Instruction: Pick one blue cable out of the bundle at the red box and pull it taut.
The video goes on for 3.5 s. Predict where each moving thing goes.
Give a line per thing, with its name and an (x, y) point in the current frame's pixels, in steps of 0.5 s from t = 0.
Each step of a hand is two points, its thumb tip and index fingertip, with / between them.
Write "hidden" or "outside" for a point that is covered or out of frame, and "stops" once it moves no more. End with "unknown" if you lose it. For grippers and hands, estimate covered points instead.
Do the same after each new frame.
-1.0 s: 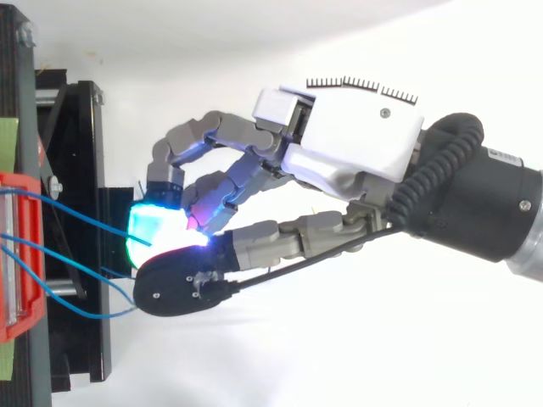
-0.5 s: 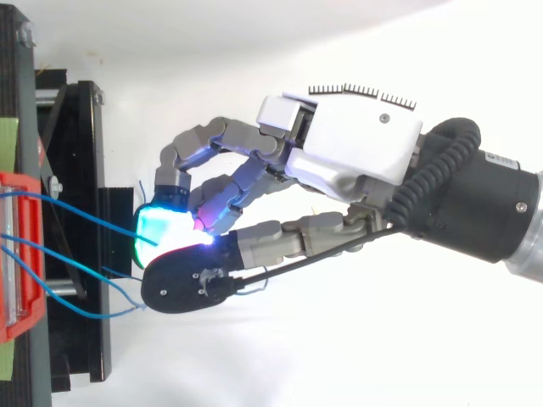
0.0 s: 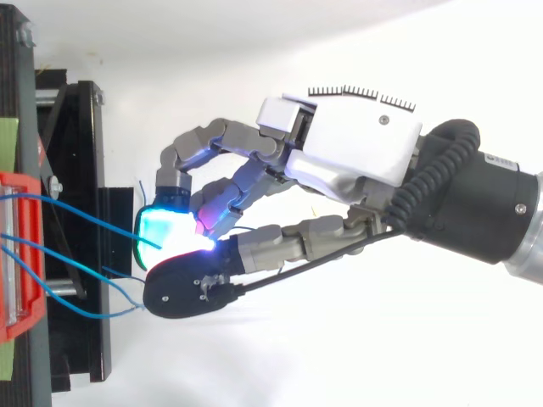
blue cable: (92, 219) (92, 221) (95, 220) (97, 219) (106, 215) stops
five-fingered robot hand: (155, 284)/(165, 266) (157, 287)/(167, 270) (165, 284)/(171, 268) (172, 281)/(174, 267) (193, 271)/(190, 259) (189, 276)/(182, 263) stops

